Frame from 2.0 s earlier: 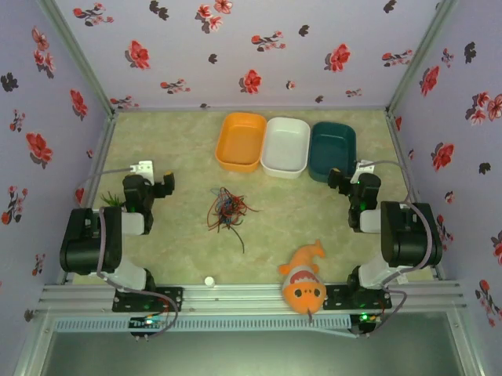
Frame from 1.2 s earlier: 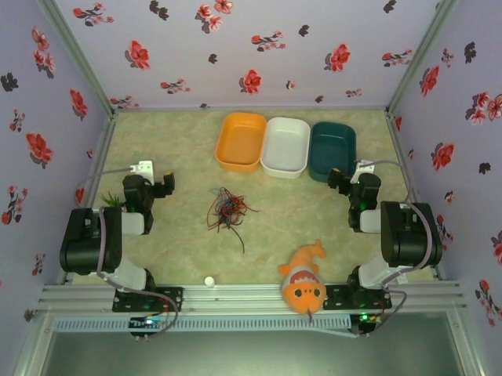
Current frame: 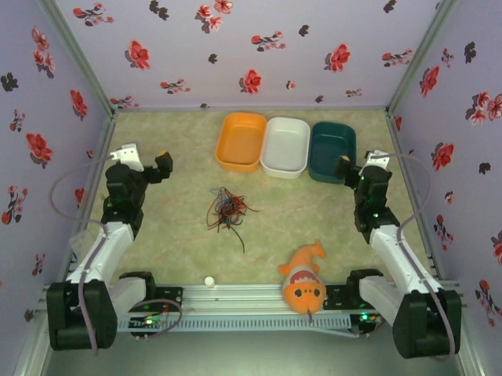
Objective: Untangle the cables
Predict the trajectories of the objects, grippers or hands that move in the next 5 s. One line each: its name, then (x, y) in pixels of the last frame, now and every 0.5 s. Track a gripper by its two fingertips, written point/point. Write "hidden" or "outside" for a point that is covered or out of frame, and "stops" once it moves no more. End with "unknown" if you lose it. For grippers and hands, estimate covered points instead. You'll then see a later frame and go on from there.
red cable: (227, 208) (227, 208) (227, 208) (228, 197) (229, 186) (230, 173) (231, 155) (265, 149) (321, 150) (333, 153) (331, 155)
red cable: (231, 210) (231, 210) (231, 210) (233, 210) (236, 209) (239, 210) (243, 214) stops
red cable: (229, 208) (229, 208) (229, 208) (231, 209) (232, 209) (235, 210) (240, 212) stops
red cable: (227, 207) (227, 207) (227, 207) (228, 207) (228, 207) (230, 208) (236, 209) stops
blue cable: (225, 203) (225, 203) (225, 203) (225, 201) (225, 200) (228, 199) (245, 197) (252, 196) stops
black cable: (230, 216) (230, 216) (230, 216) (230, 218) (229, 220) (231, 221) (240, 220) stops
robot's left gripper: (137, 156)/(164, 152) (182, 173)/(206, 171) (190, 195)/(212, 194) (194, 202)/(214, 201) (195, 201)/(216, 201) (199, 195)/(219, 196) (206, 192)/(224, 193) (213, 194)/(232, 198) (202, 187)/(226, 190) (199, 184)/(224, 185) (198, 184)/(223, 185)
robot's right gripper: (346, 159)/(375, 167) (282, 177)/(311, 177) (243, 196)/(256, 197) (236, 202)/(238, 202) (238, 183)/(238, 183) (236, 156)/(236, 156) (238, 145)/(239, 145) (298, 113)/(298, 113) (353, 129)/(353, 129) (344, 139)/(344, 139) (337, 153)/(339, 154)

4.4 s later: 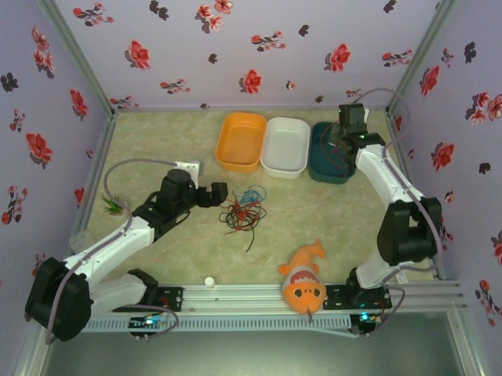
red cable: (244, 216) (244, 216) (244, 216) (244, 217) (244, 217) (244, 218) (244, 218) (244, 215) (246, 201) (248, 188) (254, 167)
robot's left gripper: (199, 184)/(224, 185) (198, 185)/(223, 185) (197, 184)/(223, 184) (198, 193)/(222, 191) (200, 201)/(223, 197) (203, 202)/(224, 198) (205, 203)/(225, 199) (210, 202)/(223, 199) (216, 203)/(219, 202) (210, 197)/(217, 196) (196, 185)/(216, 182)
robot's right gripper: (345, 135)/(345, 135) (338, 152)/(338, 152) (339, 143)/(351, 147) (278, 180)/(290, 181) (255, 204)/(266, 205) (255, 208)/(264, 209) (259, 215)/(269, 217) (261, 216)/(261, 216) (256, 196)/(256, 196) (259, 178)/(259, 178) (262, 154)/(262, 154)

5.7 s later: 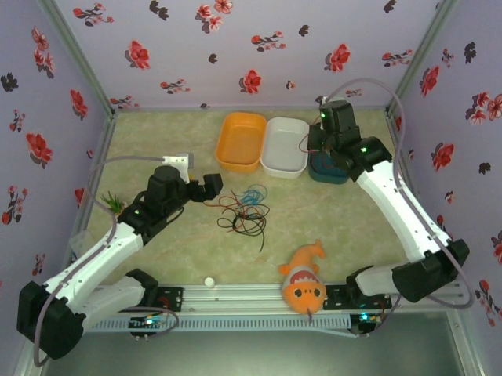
red cable: (315, 143) (327, 150) (327, 157) stops
red cable: (239, 210) (239, 210) (239, 210) (239, 210) (239, 210) (239, 210) (239, 210) (238, 210) (233, 202) (225, 187) (215, 171)
blue cable: (253, 196) (253, 196) (253, 196) (253, 196) (253, 196) (253, 196) (253, 196) (253, 196) (248, 193) (239, 194) (229, 195)
robot's left gripper: (193, 176)/(218, 175) (195, 177)/(221, 177) (196, 178)/(221, 177) (196, 180)/(221, 180) (193, 183)/(219, 180) (188, 193)/(213, 185) (171, 201)/(194, 187) (165, 202)/(187, 187) (167, 202)/(189, 186) (172, 198)/(193, 184) (185, 188)/(202, 180)
robot's right gripper: (321, 129)/(321, 129) (343, 123)/(343, 123) (339, 148)/(340, 148) (334, 152)/(337, 154) (340, 148)/(352, 152) (287, 161)/(300, 162) (233, 197)/(247, 190) (226, 201)/(234, 196) (225, 186)/(225, 186) (219, 161)/(219, 161) (219, 151)/(219, 151)

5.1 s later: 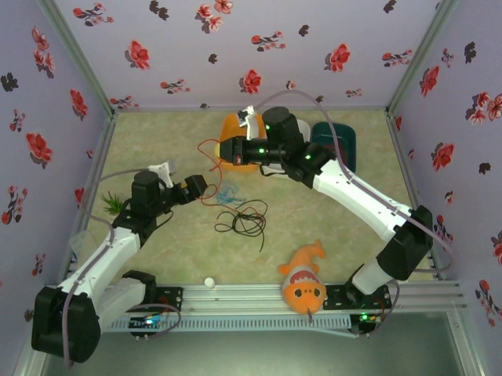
red cable: (213, 168) (228, 162) (269, 152) (325, 154) (331, 157) stops
blue cable: (227, 195) (223, 207) stops
robot's left gripper: (189, 185)/(205, 179) (196, 181)/(213, 175) (178, 183)/(198, 174) (174, 184)/(196, 174) (174, 184)/(196, 175) (172, 185)/(195, 176) (172, 185)/(195, 176) (172, 184)/(195, 175) (172, 185)/(195, 176) (172, 186)/(195, 176) (166, 199)/(188, 184)
robot's right gripper: (216, 151)/(216, 151) (216, 153)/(216, 153) (277, 135)/(278, 135) (342, 132)/(342, 132) (353, 130)/(353, 130) (342, 129)/(342, 129) (328, 142)/(328, 142) (334, 143)/(336, 143) (333, 138)/(344, 138) (321, 132)/(332, 134) (239, 170)/(251, 170)

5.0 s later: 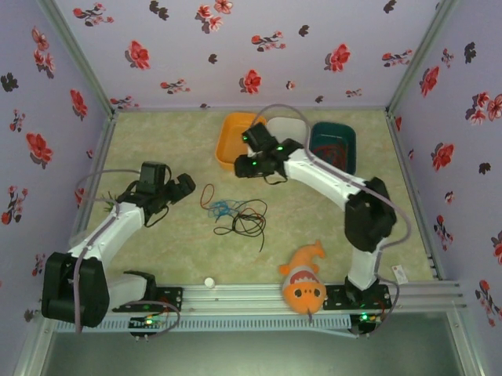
red cable: (223, 204) (223, 204) (223, 204) (220, 197) (221, 174) (221, 158) (219, 151) (220, 145) (224, 136) (249, 124) (316, 120)
robot's left gripper: (166, 199)/(188, 184) (162, 204)/(184, 188) (162, 204)/(184, 189) (162, 204)/(184, 188) (169, 198)/(191, 185) (174, 192)/(195, 180) (176, 191)/(197, 180) (183, 190)/(204, 180) (213, 188)/(232, 186) (218, 199)/(234, 197) (192, 191)/(217, 186)
robot's right gripper: (240, 170)/(251, 169) (210, 180)/(222, 178) (207, 187)/(208, 186) (202, 174)/(202, 174) (204, 136)/(204, 136) (215, 116)/(215, 116) (218, 108)/(218, 108) (222, 96)/(222, 96) (222, 90)/(222, 90) (258, 71)/(258, 71) (330, 73)/(330, 73)

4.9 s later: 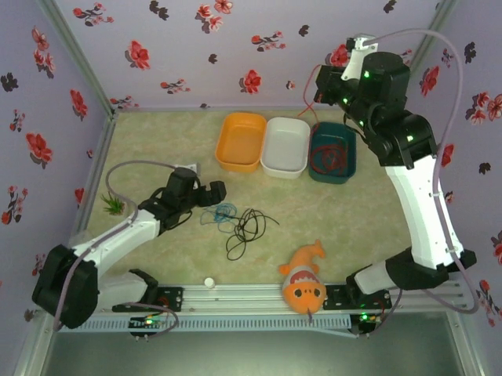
red cable: (312, 117) (331, 135) (329, 140) (330, 152) stops
robot's left gripper: (196, 191)/(221, 187) (184, 192)/(211, 187) (184, 193)/(210, 188) (187, 196)/(213, 191) (191, 196)/(216, 191) (192, 196)/(217, 191) (192, 196)/(217, 191) (188, 193)/(214, 188) (182, 203)/(206, 198) (185, 224)/(203, 217) (190, 225)/(203, 216)
robot's right gripper: (323, 69)/(323, 69) (348, 82)/(348, 82) (345, 94)/(345, 94) (346, 118)/(346, 118) (353, 131)/(353, 131) (346, 146)/(346, 146) (340, 146)/(350, 148) (340, 133)/(353, 135) (274, 164)/(290, 163) (234, 182)/(261, 179) (221, 195)/(247, 188)

